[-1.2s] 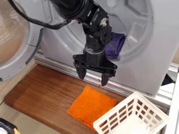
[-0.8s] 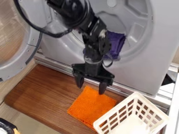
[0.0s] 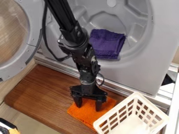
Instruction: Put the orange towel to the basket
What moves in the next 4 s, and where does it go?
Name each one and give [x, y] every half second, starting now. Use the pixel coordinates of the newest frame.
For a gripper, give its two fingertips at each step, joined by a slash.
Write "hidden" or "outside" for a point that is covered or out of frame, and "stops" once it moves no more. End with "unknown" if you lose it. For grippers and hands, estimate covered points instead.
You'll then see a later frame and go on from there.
orange towel: [92, 107] [92, 108] [91, 107] [97, 103] [108, 99] [121, 107] [136, 124] [135, 125] [134, 124]
black robot gripper: [79, 107]/[98, 111] [82, 108]/[95, 110] [84, 105]/[91, 107] [91, 98]/[97, 100] [103, 92]/[109, 95] [116, 101]/[123, 105] [131, 121]/[138, 125] [129, 123]/[141, 130] [123, 115]/[143, 128]

